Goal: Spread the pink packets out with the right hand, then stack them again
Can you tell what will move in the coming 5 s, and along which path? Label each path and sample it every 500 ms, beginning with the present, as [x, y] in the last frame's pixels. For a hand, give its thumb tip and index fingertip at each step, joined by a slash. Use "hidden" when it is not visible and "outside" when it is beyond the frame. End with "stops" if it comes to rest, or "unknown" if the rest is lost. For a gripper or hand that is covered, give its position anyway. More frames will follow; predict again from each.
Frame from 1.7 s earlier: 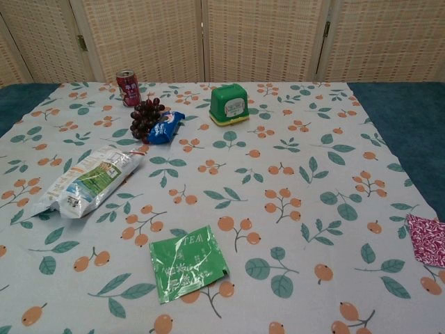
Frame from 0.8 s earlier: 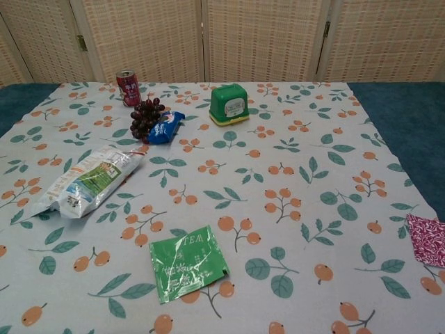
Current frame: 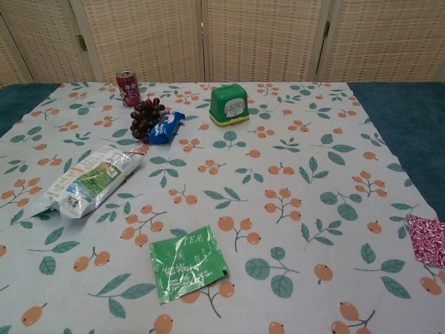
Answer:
pink patterned packet: [430, 240] [430, 240] [421, 239] [395, 235] [378, 233] [378, 233] [366, 233] [339, 233] [328, 234] [322, 235] [315, 235]
pink patterned packet: [432, 241] [432, 241] [428, 240] [414, 238] [403, 236] [403, 236] [389, 235] [362, 233] [354, 233] [350, 233] [350, 233]
right robot hand: outside outside [441, 265]/[431, 234] [414, 258]/[398, 227] [398, 255]/[382, 224] [416, 262]/[398, 230] [407, 265]/[391, 234] [375, 263]/[360, 232] [362, 263]/[348, 232] [351, 264]/[336, 232] [330, 263]/[317, 231]

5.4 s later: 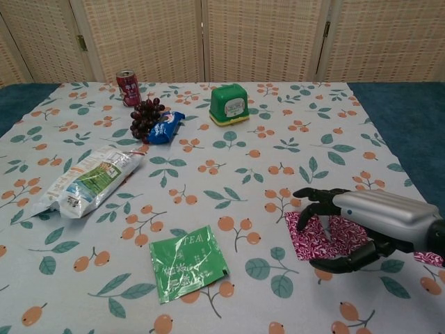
pink patterned packet: [432, 241] [432, 241] [432, 241] [432, 241] [432, 241] [432, 241] [432, 241] [432, 241] [432, 241] [430, 241] [426, 235]
right robot hand: [311, 262]/[300, 229] [329, 268]/[316, 235] [334, 264]/[320, 230] [350, 252]/[334, 214] [427, 250]/[402, 196] [444, 269]/[422, 214] [444, 268]/[425, 213] [438, 265]/[418, 214] [437, 268]/[418, 216] [434, 268]/[416, 216] [437, 262]/[412, 208]

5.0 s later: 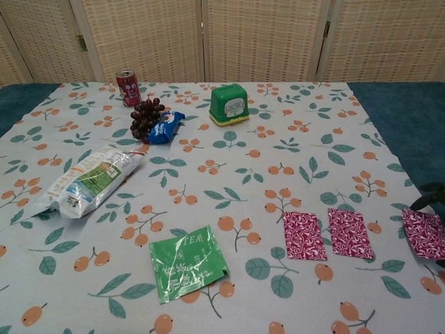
pink patterned packet: [426, 235] [364, 208] [309, 229] [300, 231] [301, 233] [299, 237] stops
right robot hand: [437, 262]/[412, 208] [372, 234]/[347, 184] [317, 254]/[296, 204] [306, 255]/[286, 205] [305, 257]/[287, 207] [306, 261]/[286, 205] [347, 258]/[326, 202] [355, 258]/[337, 203] [353, 258]/[335, 206] [351, 258]/[334, 207] [350, 253]/[331, 201]

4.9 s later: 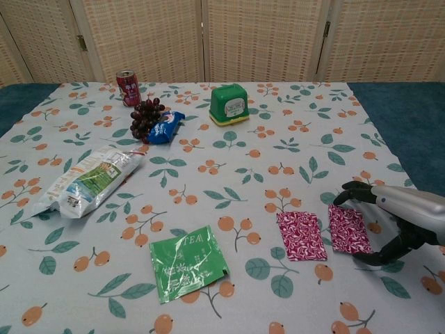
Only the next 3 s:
pink patterned packet: [349, 229] [330, 220] [305, 232] [301, 235] stops
right robot hand: [353, 255]/[335, 203] [337, 247]/[314, 193] [312, 258]/[287, 206] [310, 259]/[285, 206] [323, 244]/[298, 188] [344, 220]/[320, 161] outside

